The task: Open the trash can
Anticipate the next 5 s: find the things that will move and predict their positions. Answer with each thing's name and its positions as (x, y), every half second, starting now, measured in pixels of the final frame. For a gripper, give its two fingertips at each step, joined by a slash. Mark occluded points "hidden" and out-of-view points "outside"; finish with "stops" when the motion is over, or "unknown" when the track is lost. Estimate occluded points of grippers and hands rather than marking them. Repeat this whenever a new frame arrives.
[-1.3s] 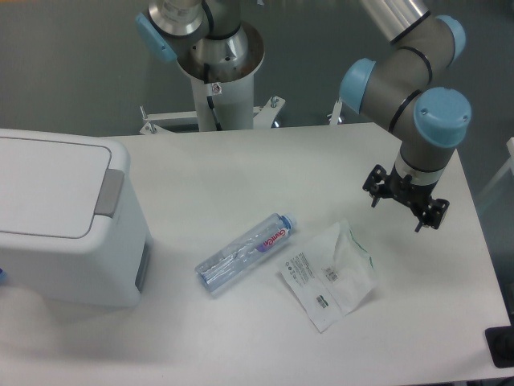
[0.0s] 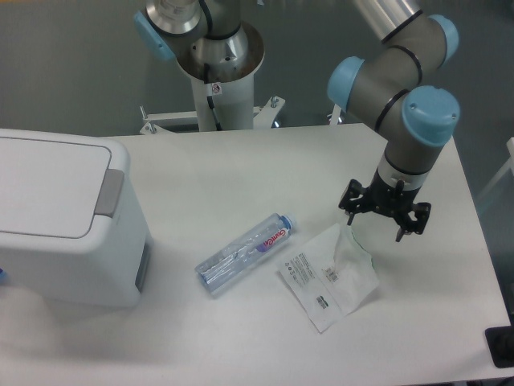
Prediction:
gripper: (397, 238)/(352, 223) (358, 242)/(312, 232) (290, 254)/(240, 246) (255, 234)/(201, 224) (205, 218)/(146, 203) (188, 214)/(131, 198) (179, 208)/(122, 191) (173, 209)/(116, 193) (172, 212)/(115, 196) (173, 213)/(116, 198) (172, 210)/(114, 194)

